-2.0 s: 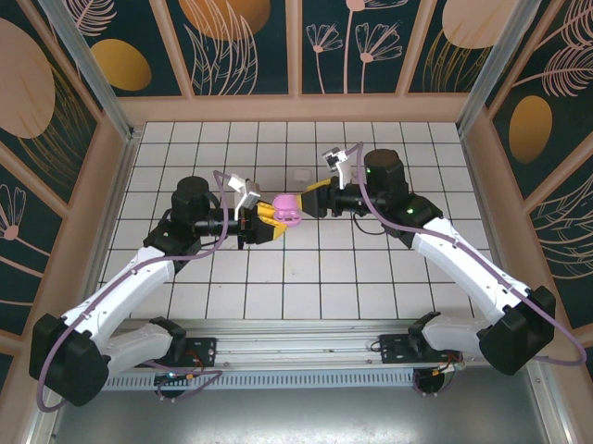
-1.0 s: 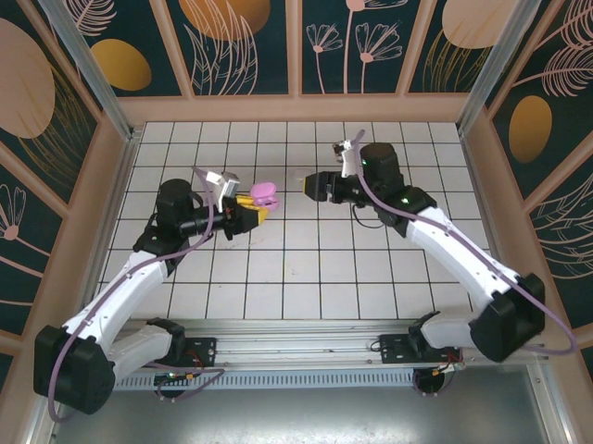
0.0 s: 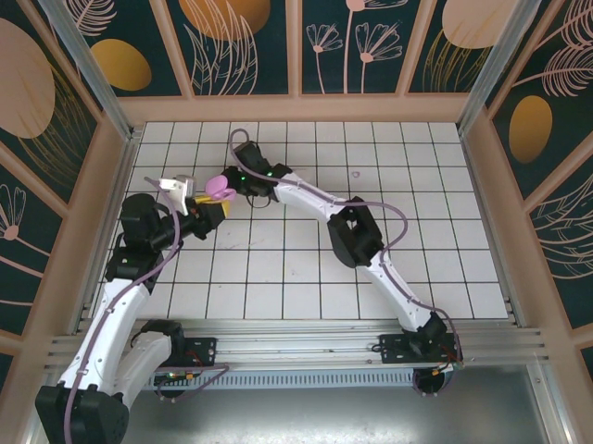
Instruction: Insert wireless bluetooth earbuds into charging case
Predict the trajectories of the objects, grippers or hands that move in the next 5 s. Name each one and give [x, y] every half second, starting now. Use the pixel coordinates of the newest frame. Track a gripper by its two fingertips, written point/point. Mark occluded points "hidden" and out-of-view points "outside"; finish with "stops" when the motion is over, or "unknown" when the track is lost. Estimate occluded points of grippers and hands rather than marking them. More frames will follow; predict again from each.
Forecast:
purple charging case: [220, 189] [217, 185] [215, 181] [214, 179] [212, 179] [211, 180] [211, 183] [211, 187] [211, 190] stops
robot's left gripper: [218, 199]/[225, 201] [213, 189]/[220, 191] [212, 190]/[219, 192] [212, 189]/[219, 192] [210, 189]/[218, 192] [209, 190]/[217, 193] [208, 192]/[216, 194] [208, 194]/[216, 196] [210, 200]/[217, 202] stops
robot's right gripper: [222, 178]/[231, 180] [215, 191]/[223, 192] [204, 192]/[214, 192] [202, 190]/[211, 190] [201, 194]/[206, 193] [200, 205]/[204, 204] [214, 223]/[216, 222] [244, 230]/[250, 229] [236, 235]/[246, 237] [233, 243]/[233, 243] [243, 236]/[244, 236]

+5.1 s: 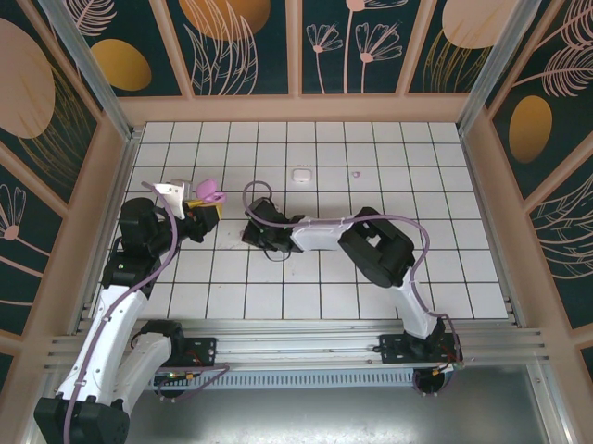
purple charging case: [210, 192] [210, 192] [208, 192] [207, 193] [210, 194] [226, 200] [242, 206] [264, 206] [269, 203] [269, 204] hidden
robot's left gripper: [209, 202]/[217, 204] [208, 202]/[216, 204] [207, 203]/[215, 205] [206, 202]/[214, 204] [206, 203]/[214, 205] [220, 213]/[227, 216] [239, 213]/[245, 220] [264, 211]/[270, 219] stops
robot's right gripper: [247, 232]/[248, 232] [248, 225]/[248, 225] [239, 226]/[246, 226] [238, 228]/[246, 228] [239, 229]/[242, 229] [285, 212]/[287, 212] [310, 186]/[311, 185] [289, 186]/[291, 186] [274, 199]/[275, 199] [264, 201]/[265, 200] [265, 202]/[266, 202]

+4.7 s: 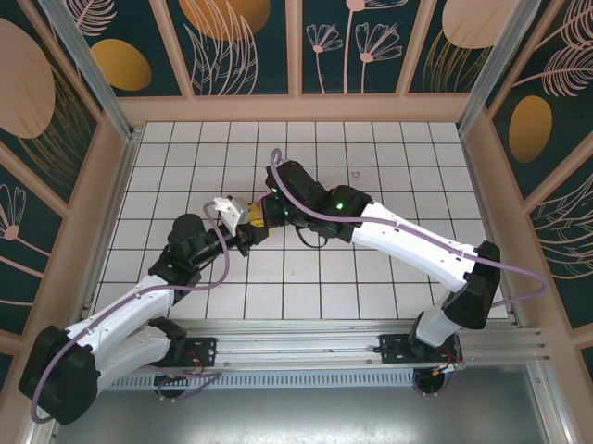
purple charging case: [269, 204] hidden hidden [269, 205] [269, 205] [276, 205] [285, 205] stops
purple earbud: hidden hidden hidden hidden [265, 212] [272, 211] [282, 211] stops
robot's left gripper: [266, 209]/[272, 216] [266, 210]/[272, 217] [265, 210]/[271, 218] [265, 210]/[271, 218] [264, 209]/[271, 217] [274, 214]/[280, 221] [282, 210]/[287, 217] stops
robot's right gripper: [265, 202]/[266, 201] [263, 203]/[266, 202] [260, 206]/[270, 203] [261, 206]/[273, 203] [270, 198]/[282, 196] [349, 174]/[360, 176] [370, 180]/[376, 183] [363, 170]/[368, 174] [361, 170]/[366, 174] [359, 169]/[364, 172] [357, 168]/[361, 170]

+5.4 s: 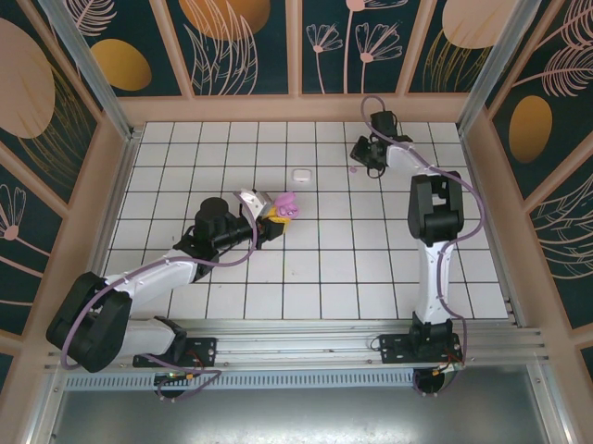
purple charging case: [286, 205] [285, 206] [282, 206] [267, 211] [263, 217] stops
purple earbud: [283, 211] [282, 211] [278, 212] [264, 218] stops
purple earbud: [353, 170] [353, 170] hidden [335, 216] [332, 240] hidden hidden hidden hidden [328, 238] hidden
robot's left gripper: [283, 210]/[288, 217] [282, 210]/[288, 217] [281, 208]/[286, 216] [263, 216]/[269, 224] stops
robot's right gripper: [356, 152]/[362, 155] [349, 161]/[357, 163] [347, 165]/[351, 165] [328, 210]/[331, 209] [324, 240]/[332, 236] [334, 230]/[342, 230] [333, 251]/[335, 252] [333, 247]/[334, 247] [332, 234]/[333, 234] [329, 224]/[340, 227] [326, 232]/[335, 234]

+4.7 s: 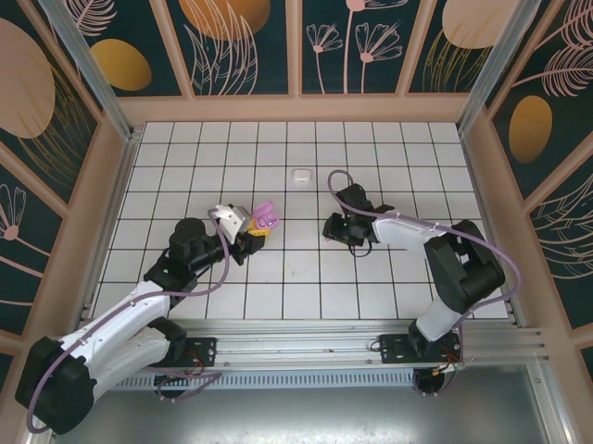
robot's right gripper: [327, 229]/[338, 232] [325, 230]/[332, 232] [327, 228]/[334, 229] [323, 218]/[330, 218] [321, 227]/[329, 227] [324, 230]/[328, 229] [320, 197]/[322, 196] [283, 201]/[286, 199] [279, 209]/[281, 207] [278, 210]/[281, 208] [278, 215]/[281, 212]

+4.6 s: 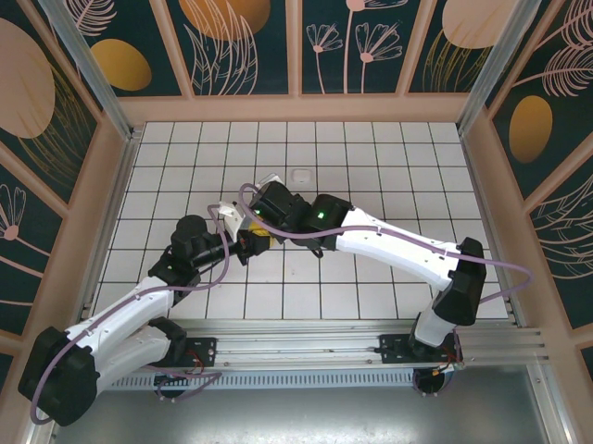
purple charging case: hidden hidden hidden hidden [274, 220] [274, 223] [272, 220] [271, 216] [286, 209] [299, 220] [303, 231]
robot's left gripper: [270, 222]/[275, 229] [271, 224]/[276, 231] [271, 225]/[276, 232] [271, 223]/[276, 230] [271, 223]/[275, 232] [269, 220]/[274, 228] [269, 218]/[274, 227] [269, 216]/[275, 227] [250, 203]/[273, 229] [232, 205]/[261, 222] [228, 207]/[258, 222]
robot's right gripper: [278, 211]/[281, 209] [277, 216]/[281, 213] [272, 219]/[279, 213] [267, 211]/[275, 205] [269, 192]/[274, 189] [296, 202]/[310, 197] [281, 210]/[295, 208] [275, 213]/[278, 214] [289, 194]/[292, 196] [300, 222]/[305, 224] [304, 223]/[318, 227]

